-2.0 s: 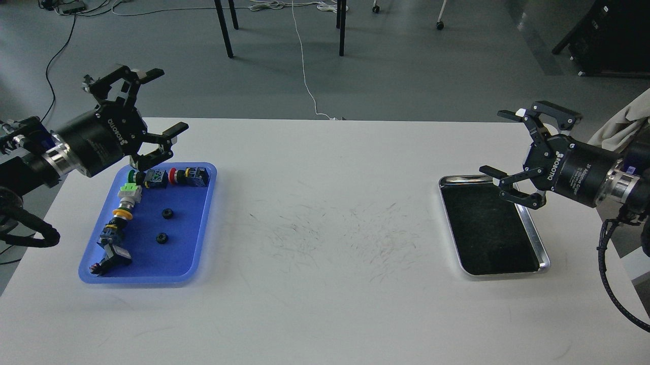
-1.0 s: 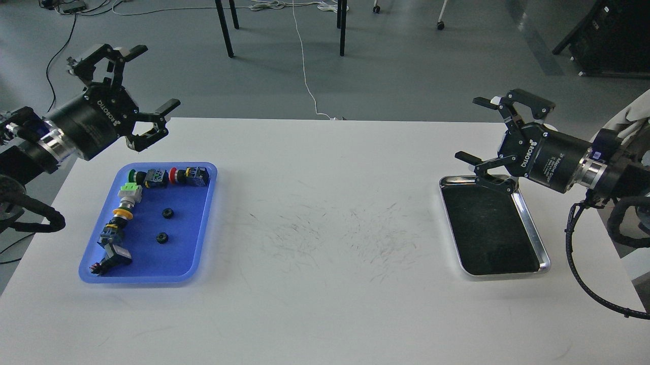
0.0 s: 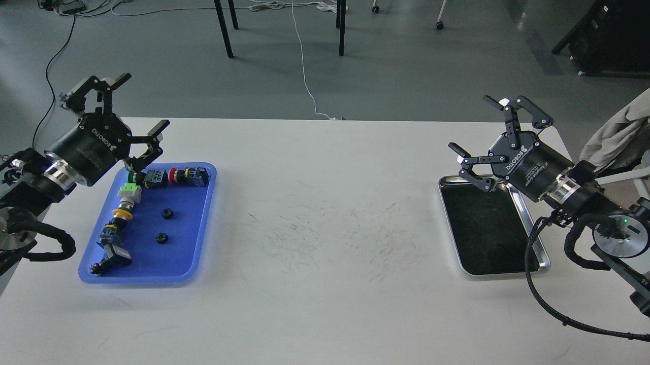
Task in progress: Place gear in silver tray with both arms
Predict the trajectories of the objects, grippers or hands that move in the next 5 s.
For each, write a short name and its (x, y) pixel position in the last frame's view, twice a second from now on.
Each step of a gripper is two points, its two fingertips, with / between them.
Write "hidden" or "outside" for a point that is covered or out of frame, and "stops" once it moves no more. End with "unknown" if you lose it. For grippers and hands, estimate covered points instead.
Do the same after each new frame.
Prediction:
robot's left gripper: (126, 79)/(163, 120) (119, 78)/(159, 118) (82, 61)/(132, 98) (82, 82)/(124, 120) (80, 74)/(122, 116) (80, 77)/(121, 118) (90, 82)/(128, 123) (102, 87)/(136, 128) (99, 99)/(130, 139) (28, 74)/(80, 112) outside/(22, 116)
robot's right gripper: (485, 98)/(453, 141) (515, 101)/(483, 144) (533, 99)/(500, 141) (540, 97)/(506, 139) (540, 96)/(506, 139) (539, 94)/(505, 137) (538, 102)/(505, 144) (526, 107)/(494, 149) (537, 112)/(504, 152) (560, 90)/(519, 129) (610, 75)/(562, 115)

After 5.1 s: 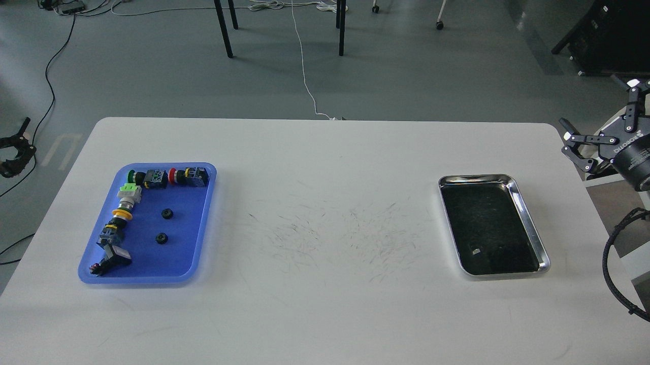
robot's left gripper: outside/(21, 120) outside/(16, 119) outside/(14, 82) (22, 71)/(54, 116) (68, 108)/(66, 139) (89, 132)/(68, 147) (102, 148)/(78, 158) (127, 160)/(94, 154) (175, 182)/(145, 163) (193, 193)/(165, 171) (185, 200)/(157, 180)
robot's right gripper: (613, 77)/(564, 117) (595, 76)/(548, 118) (587, 82)/(545, 124) (588, 84)/(546, 127) (579, 90)/(537, 131) (574, 91)/(534, 132) stops

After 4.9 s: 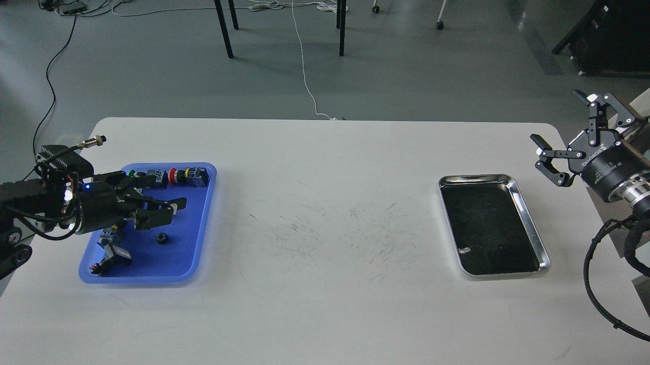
small black gear: hidden hidden hidden (168, 213) (168, 213) (168, 213) (168, 213) (171, 210) (188, 177) (258, 162) (337, 204)
robot's left gripper: (185, 201)/(157, 182) (187, 211)/(163, 189) (190, 216)/(169, 195) (176, 216)/(158, 199) (179, 217)/(162, 201) (181, 219)/(168, 206) (176, 218)/(169, 212) (177, 216)/(174, 214) (181, 179)/(178, 177) (270, 162)/(268, 159) (344, 207)/(342, 203)

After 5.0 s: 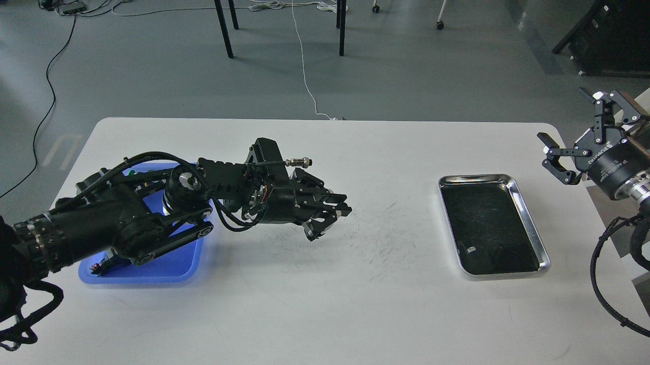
small black gear: (344, 208) (353, 217) (362, 226) (367, 235) (366, 240) stops
robot's left gripper: (349, 210)/(348, 206) (399, 239)/(397, 235) (373, 226)/(371, 223) (369, 239)/(367, 235) (371, 244)/(364, 233) (383, 240)/(373, 225) (373, 167)/(352, 148) (256, 79)/(233, 88) (170, 85)/(158, 110) (121, 75)/(113, 105) (92, 71)/(85, 103)
robot's right gripper: (581, 89)/(542, 130) (590, 83)/(551, 125) (592, 81)/(555, 124) (589, 81)/(553, 124) (587, 81)/(553, 125) (573, 84)/(544, 128) (547, 82)/(533, 126) (526, 79)/(525, 119) (485, 125)/(508, 145) (439, 166)/(471, 157) (375, 208)/(401, 187)

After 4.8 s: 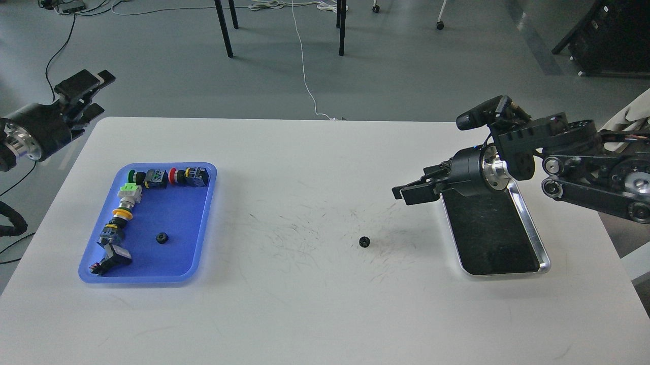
robot's left gripper: (106, 75)/(98, 106) (78, 68)/(72, 101) (72, 68)/(69, 102) (66, 65)/(63, 100) (63, 65)/(61, 100) (60, 66)/(57, 101) (55, 64)/(53, 100) (50, 62)/(49, 99) (49, 63)/(49, 99) (49, 62)/(48, 99) (37, 59)/(39, 97)
robot's right gripper: (397, 193)/(426, 175) (353, 238)/(376, 212) (355, 249)/(371, 224) (351, 253)/(364, 225) (359, 256)/(371, 228) (365, 253)/(376, 228) (367, 256)/(375, 234) (365, 256)/(372, 235) (367, 253)/(373, 236) (369, 248)/(374, 234) (371, 243)/(376, 230)

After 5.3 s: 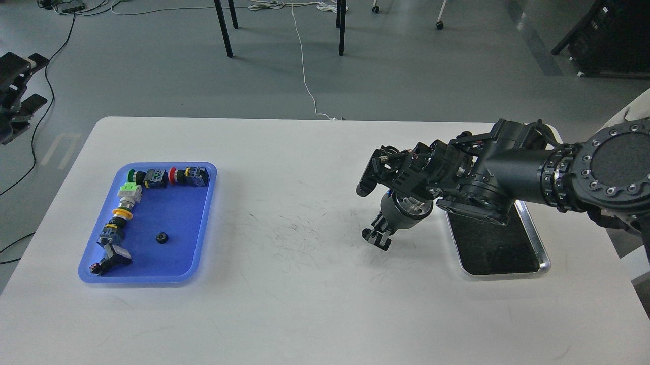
small black gear: (367, 233) (368, 229) (368, 229) (368, 228) (366, 221) (383, 202) (444, 181) (487, 187) (502, 195) (498, 198) (486, 200)
robot's left gripper: (36, 59)/(37, 97) (36, 60)/(37, 98) (35, 60)/(36, 98) (30, 59)/(32, 97) (30, 59)/(32, 97) (34, 61)/(36, 99) (40, 70)/(41, 108) (40, 72)/(42, 109) (39, 79)/(43, 116) (35, 79)/(40, 117) (32, 75)/(39, 114)
robot's right gripper: (372, 241)/(378, 228) (371, 237)/(379, 219) (371, 237)/(379, 220) (370, 234)/(375, 224) (373, 229)/(373, 229) (368, 210)/(368, 210) (453, 182)/(454, 182) (491, 191)/(492, 191) (503, 199)/(503, 199) (503, 198)/(504, 198) (486, 202)/(487, 200)

